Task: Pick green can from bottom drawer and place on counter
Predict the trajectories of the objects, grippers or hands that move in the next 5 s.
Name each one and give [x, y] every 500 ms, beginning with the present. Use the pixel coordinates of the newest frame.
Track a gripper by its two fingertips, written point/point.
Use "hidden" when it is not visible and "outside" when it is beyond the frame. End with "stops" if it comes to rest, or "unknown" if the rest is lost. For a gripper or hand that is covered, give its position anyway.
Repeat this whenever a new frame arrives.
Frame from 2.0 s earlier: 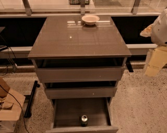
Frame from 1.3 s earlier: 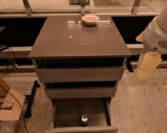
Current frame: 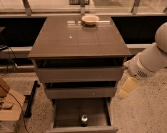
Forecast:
robot gripper: [124, 64]/[119, 98] [118, 73]/[111, 104] [115, 80]/[108, 109] [111, 88]/[105, 112] [109, 90]/[103, 114] [107, 92]/[101, 115] [103, 96]/[98, 119] [100, 101]/[95, 122] [97, 104]/[92, 125] [96, 105]/[90, 125] [95, 106]/[87, 125]

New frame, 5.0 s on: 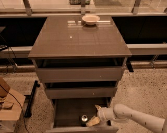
green can: [84, 121] [84, 121] [84, 121] [84, 120] [85, 118] [85, 117] [86, 112] [91, 108] [96, 101] [98, 93] [96, 81]
robot gripper: [95, 106]/[87, 125] [93, 107]/[84, 125] [91, 108]/[82, 125] [89, 110]/[81, 124] [88, 111]/[81, 121] [86, 111]/[81, 119] [87, 107]/[82, 114] [91, 102]/[88, 110] [95, 95]/[94, 105] [96, 86]/[98, 100] [93, 75]/[98, 90]

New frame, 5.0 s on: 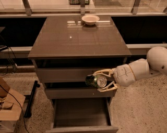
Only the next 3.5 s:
green can: [96, 81] [95, 78] [92, 70] [90, 55] [88, 41] [88, 36] [88, 35] [87, 40]
robot gripper: [93, 75]/[98, 90] [92, 72]/[97, 87] [87, 64]/[93, 79] [85, 49]/[93, 64] [83, 34]/[92, 50] [83, 30]/[91, 45] [83, 30]/[90, 44] [83, 33]/[92, 48]

